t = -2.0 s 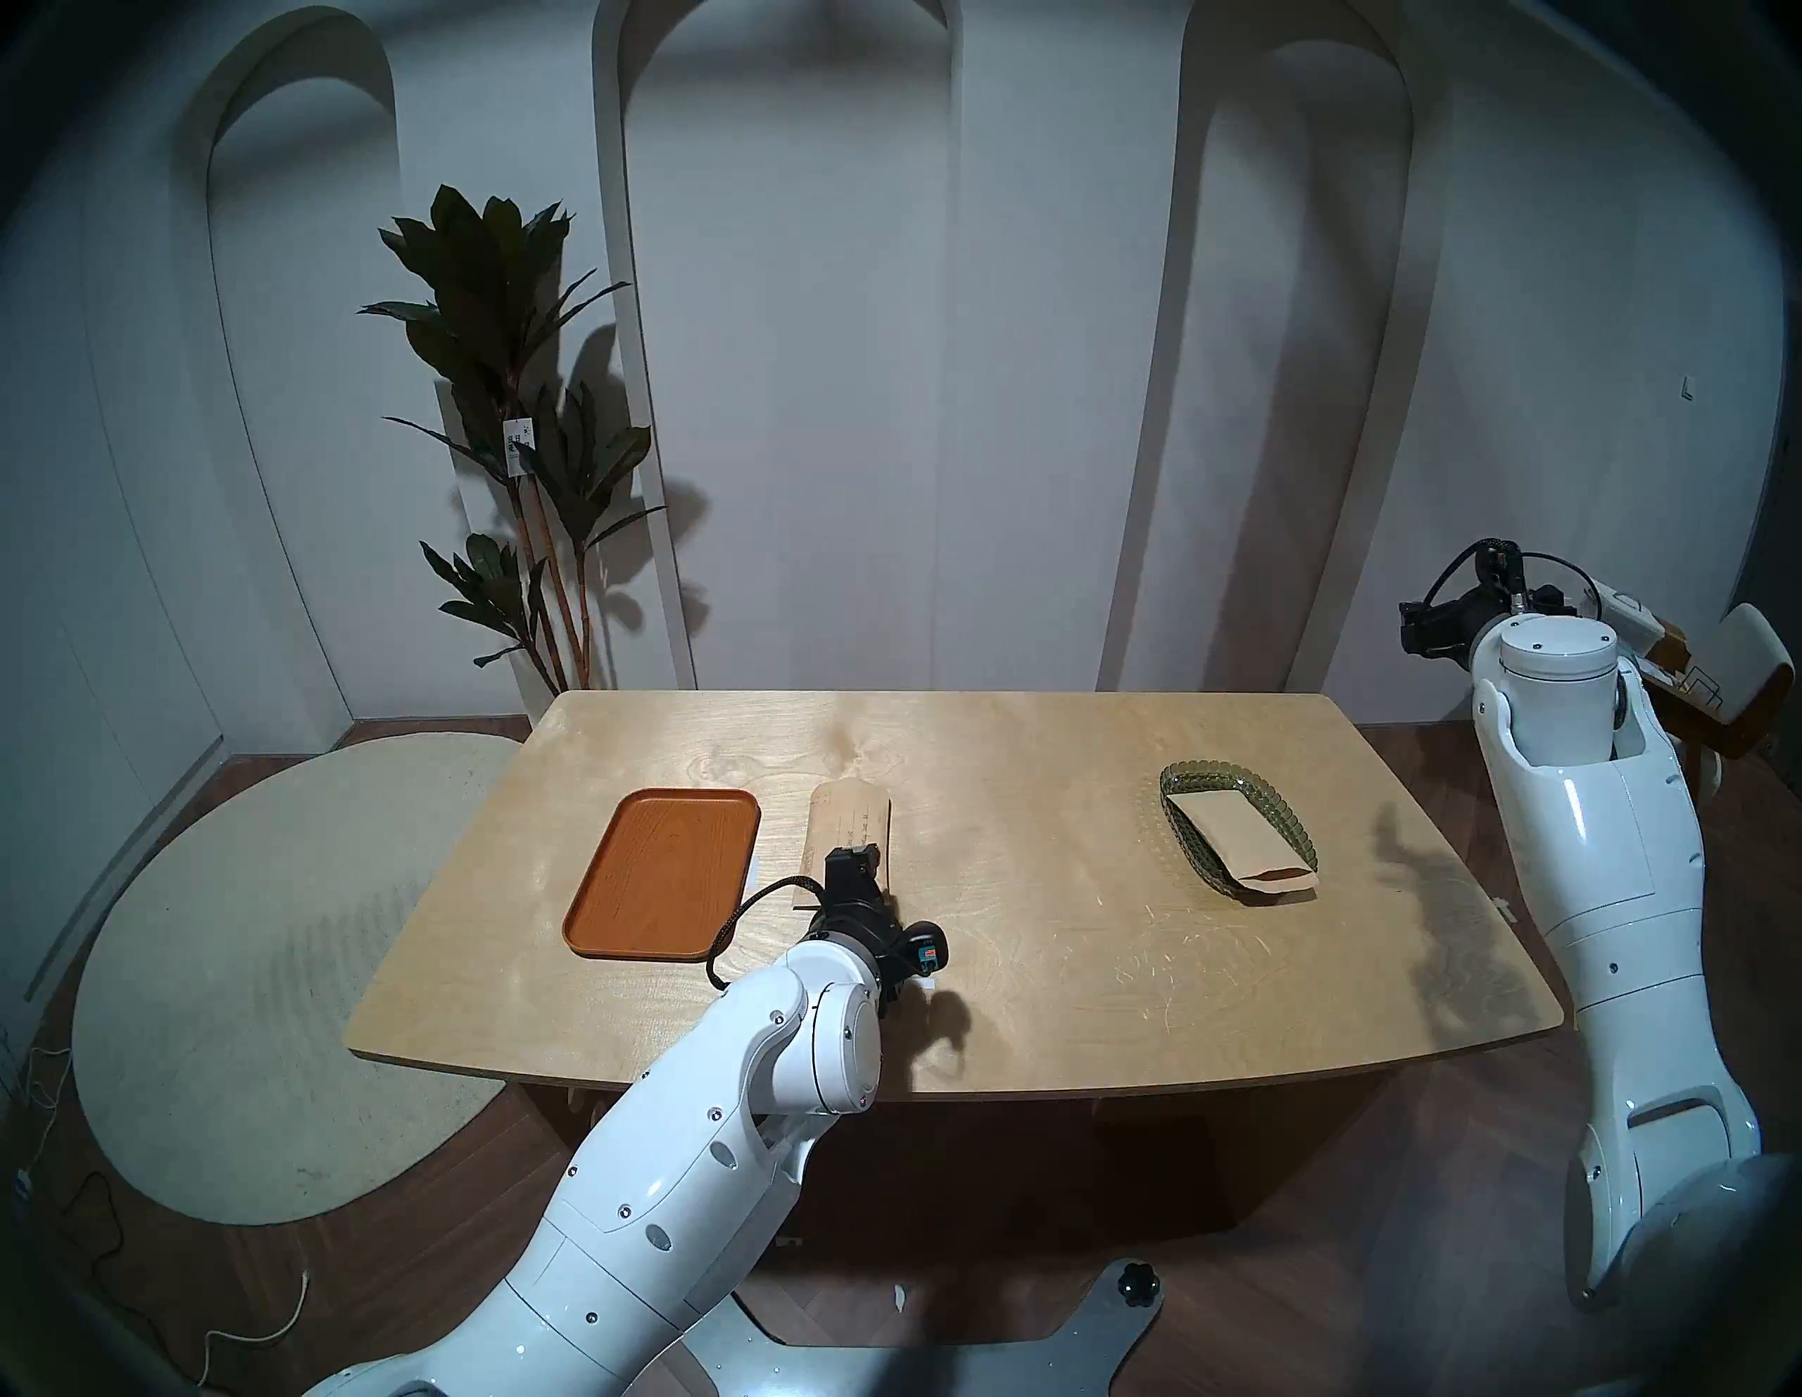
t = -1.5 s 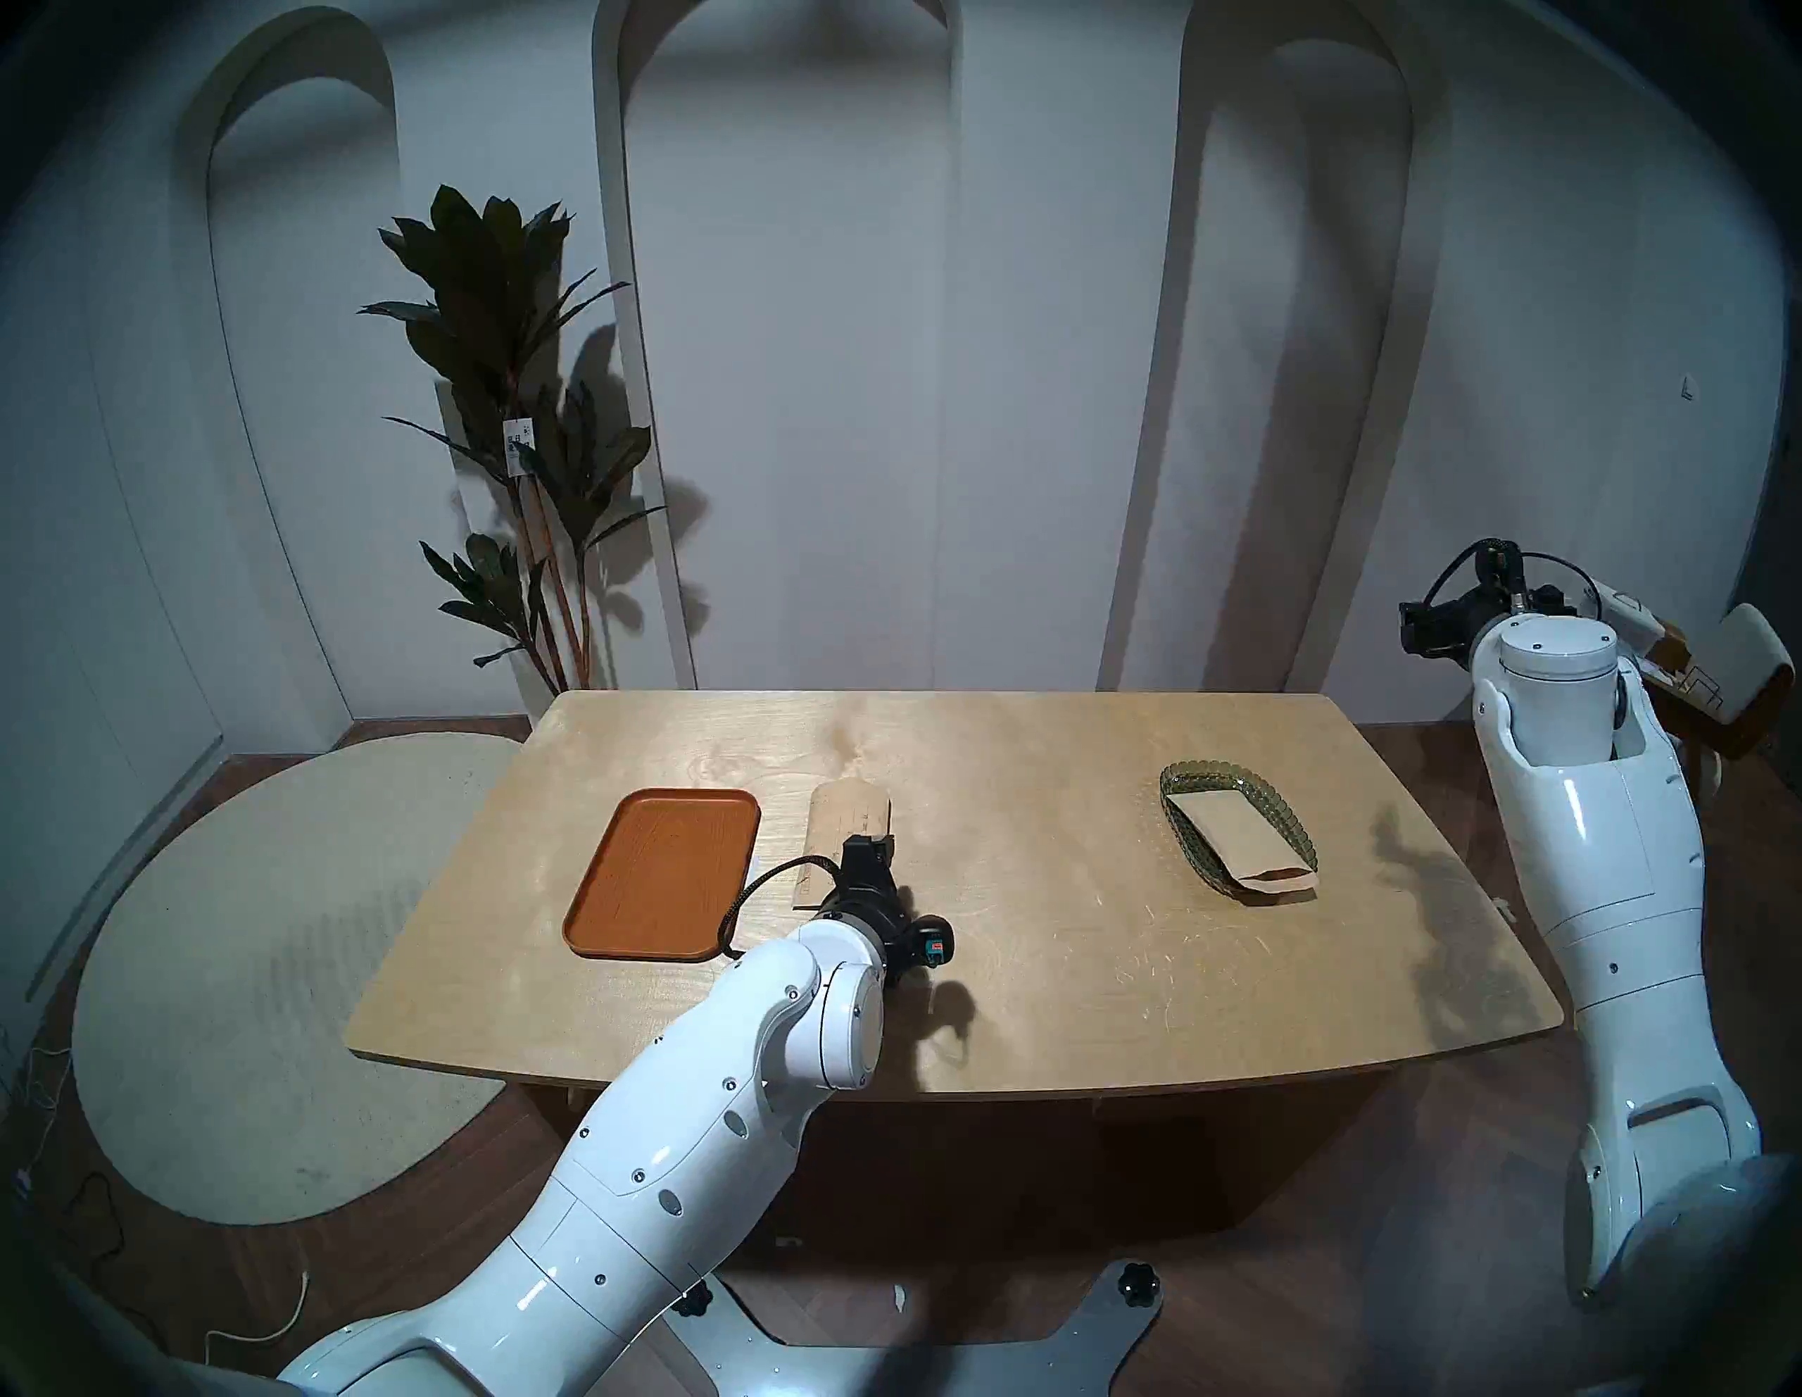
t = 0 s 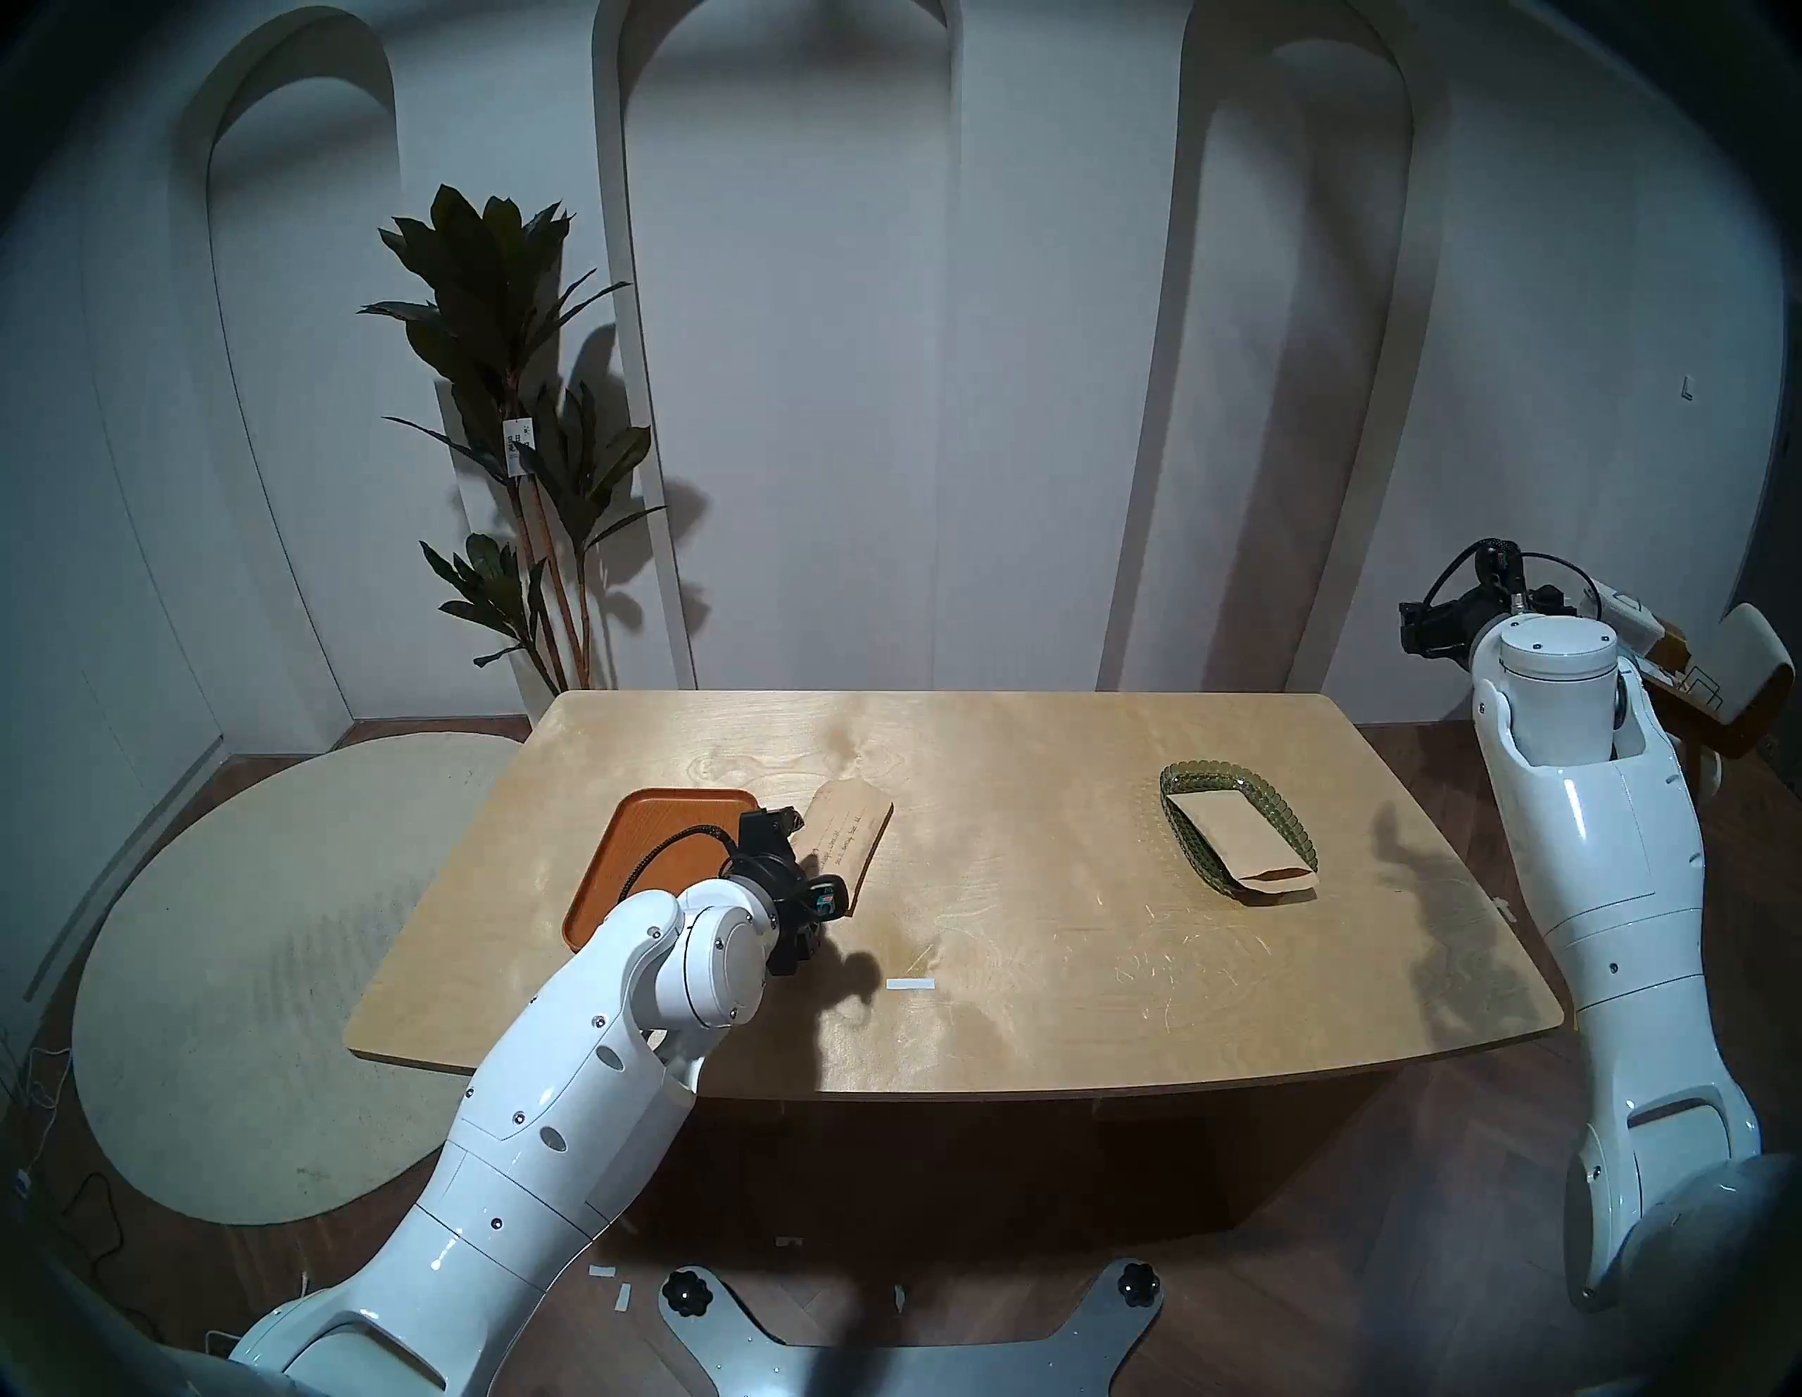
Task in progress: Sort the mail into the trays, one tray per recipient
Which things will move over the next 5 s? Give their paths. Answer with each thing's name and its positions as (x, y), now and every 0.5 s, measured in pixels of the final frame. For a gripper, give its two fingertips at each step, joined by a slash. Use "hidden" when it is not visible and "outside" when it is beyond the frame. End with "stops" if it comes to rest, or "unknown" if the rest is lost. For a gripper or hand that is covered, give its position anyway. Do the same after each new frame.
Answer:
brown paper envelope: (833, 845) (829, 823) (825, 801) (824, 774) (814, 708) (765, 684) (715, 714) (682, 750) (669, 766) (656, 783) (653, 797)
robot's left gripper: (793, 830)/(808, 903) (795, 810)/(815, 881) (817, 843)/(818, 845) (798, 768)/(799, 770) (768, 675)/(770, 677) (720, 656)/(721, 657) (649, 707)/(651, 708) (627, 747)/(628, 748) (606, 761)/(608, 762) (600, 787)/(603, 788) (597, 809)/(599, 810)

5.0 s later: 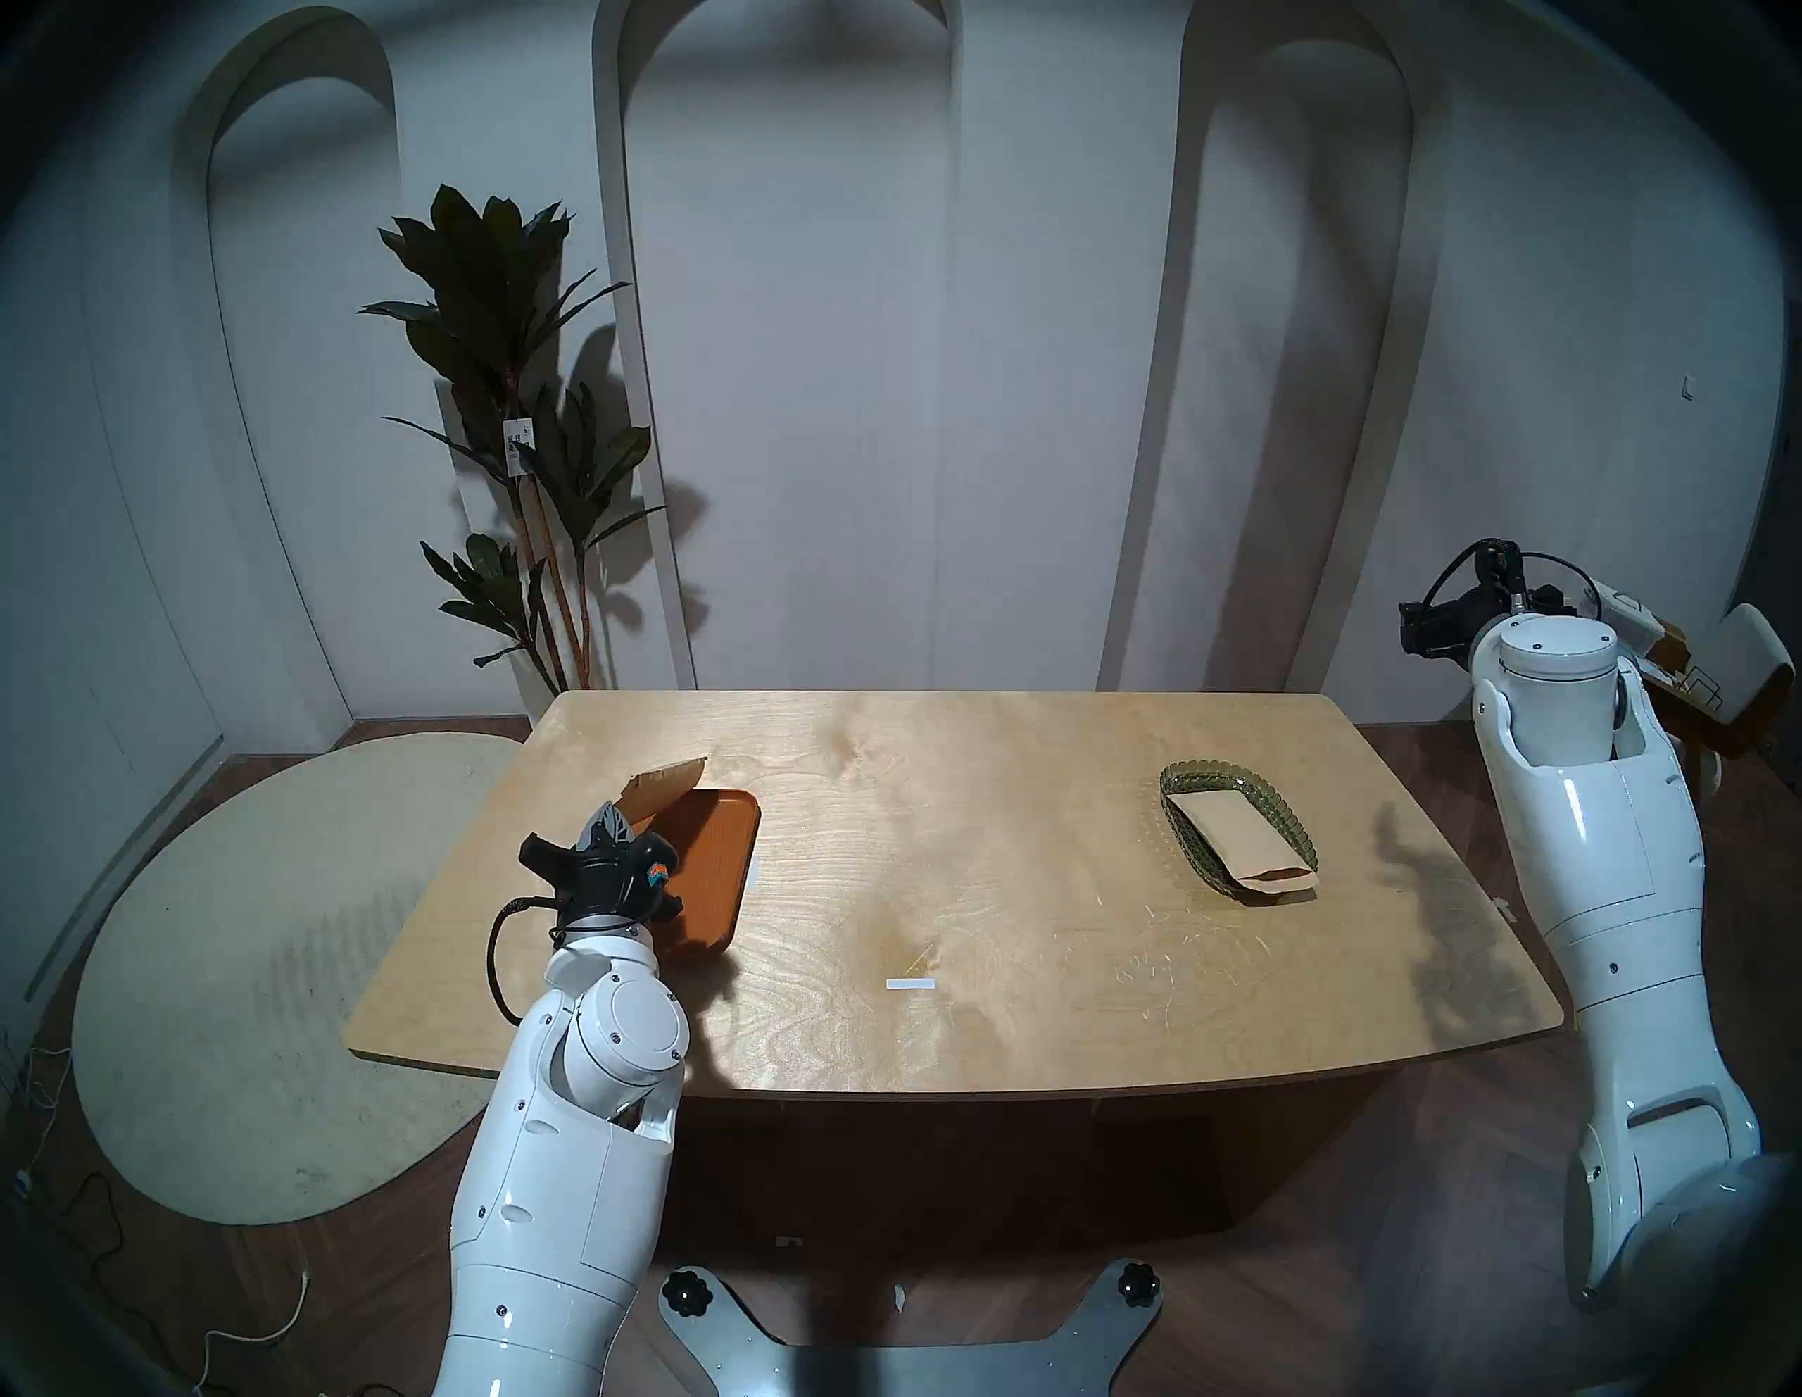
brown paper envelope: (653, 797) (665, 806) (638, 830) (638, 844) (672, 844) (686, 844) (669, 842) (661, 848) stops
robot's left gripper: (597, 809)/(599, 810) (617, 826)/(620, 827) (607, 867)/(609, 868) (610, 889)/(612, 891) (658, 881)/(660, 882) (674, 879)/(676, 880) (648, 875)/(650, 876) (632, 879)/(633, 880) (613, 857)/(675, 902) (648, 856)/(719, 903) (655, 805)/(744, 834)

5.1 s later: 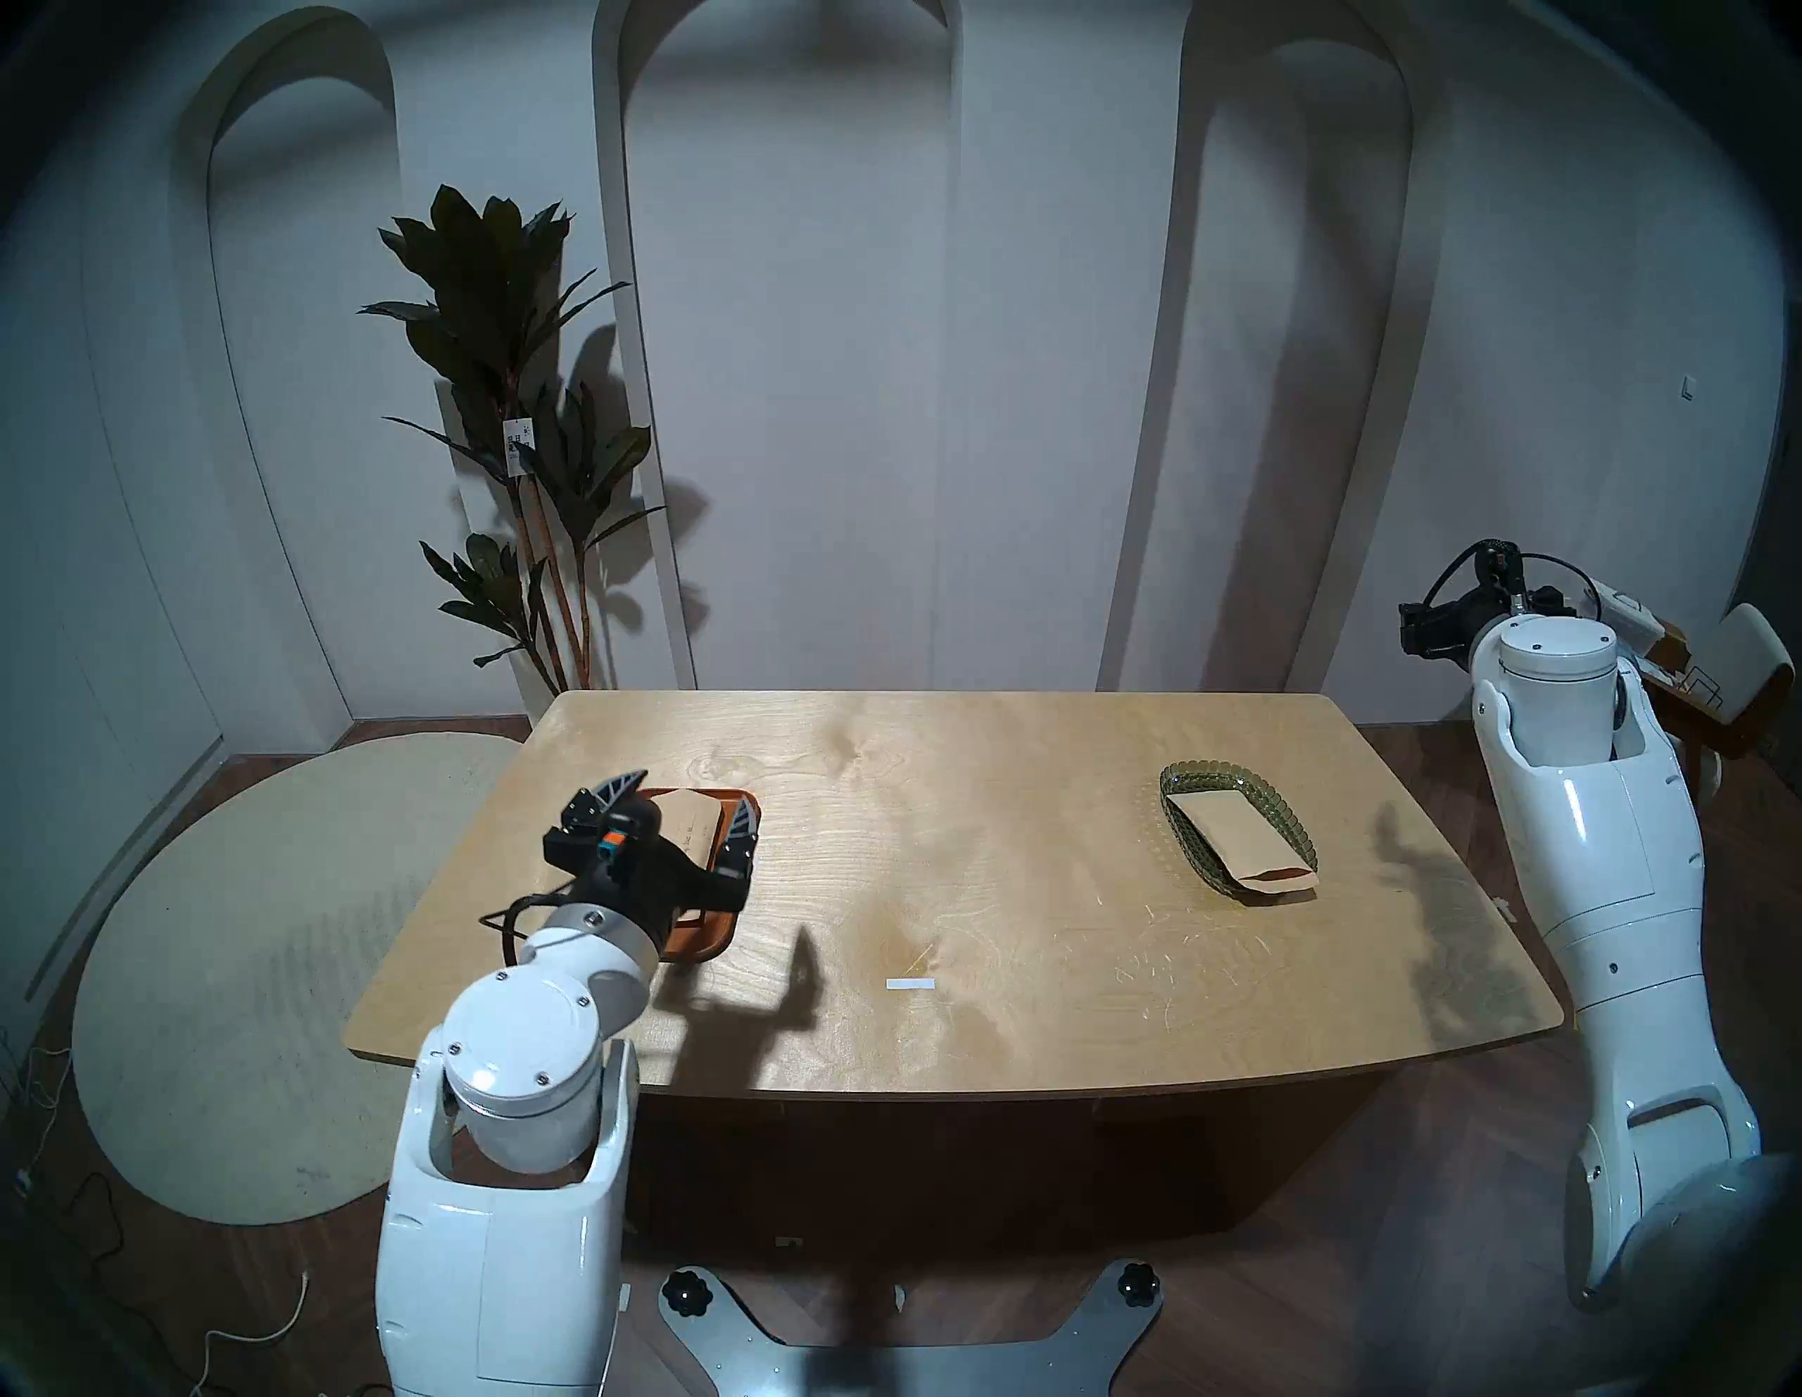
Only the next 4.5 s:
robot's left gripper: (640, 779)/(731, 803) (492, 738)/(587, 725) (441, 755)/(525, 724) (392, 752)/(470, 712) (385, 748)/(461, 707) (387, 774)/(460, 735) (349, 723)/(428, 687) (316, 685)/(402, 651) stops

